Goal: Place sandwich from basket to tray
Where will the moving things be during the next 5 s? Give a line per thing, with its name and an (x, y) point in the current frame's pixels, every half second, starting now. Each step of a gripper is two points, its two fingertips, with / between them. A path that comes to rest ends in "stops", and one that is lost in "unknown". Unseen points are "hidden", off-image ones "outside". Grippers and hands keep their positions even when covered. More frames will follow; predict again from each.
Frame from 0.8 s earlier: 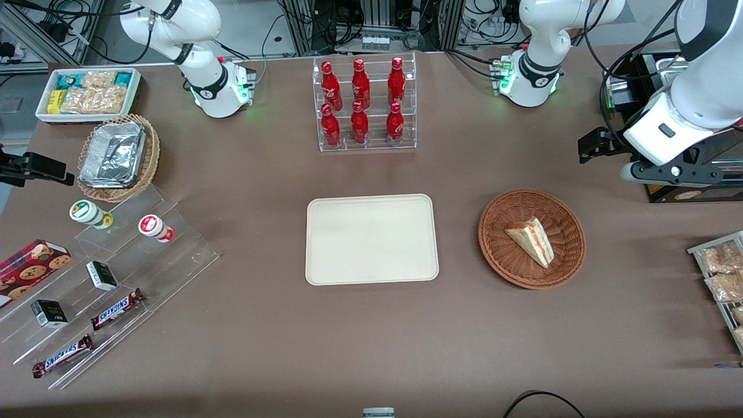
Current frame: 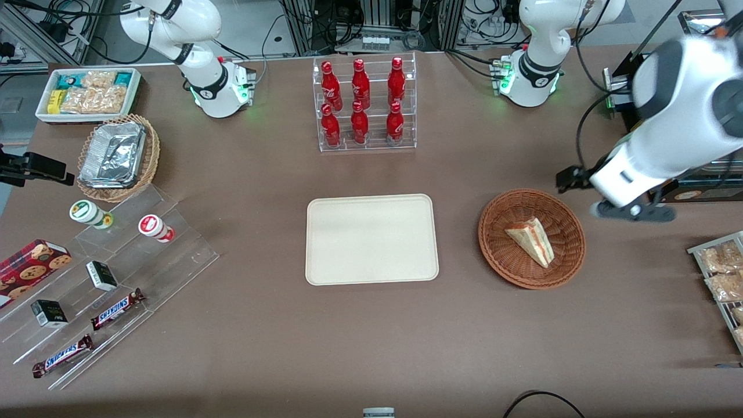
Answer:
triangular sandwich: (532, 242) (532, 242) (532, 242) (532, 242) (532, 242) (532, 242) (533, 241) (524, 240) (471, 246) (409, 247) (381, 241)
gripper: (561, 190)/(603, 193) (537, 213)/(573, 215) (531, 226)/(560, 214) (532, 237)/(551, 214) (530, 239)/(544, 214) (525, 244)/(538, 219) (526, 237)/(533, 225) (524, 228)/(529, 223) (468, 232)/(474, 229) (408, 229)/(414, 227) (369, 225)/(375, 223)

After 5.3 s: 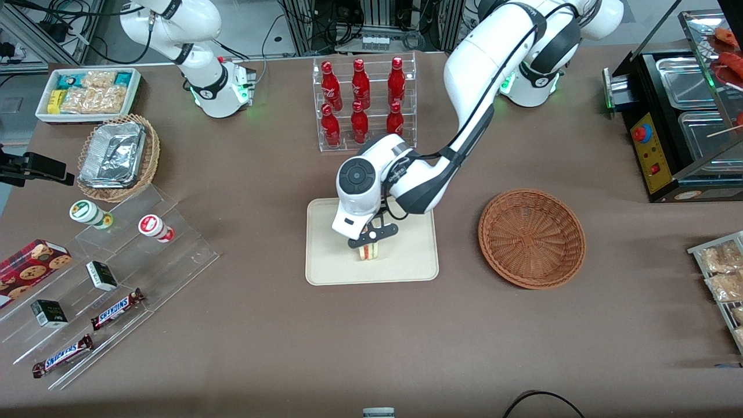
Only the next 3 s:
gripper: (363, 223)/(369, 221) (364, 227)/(369, 224) (361, 229)/(371, 224) (350, 236)/(380, 222) (377, 236)/(413, 226) (450, 245)/(489, 238) (507, 229)/(548, 226)

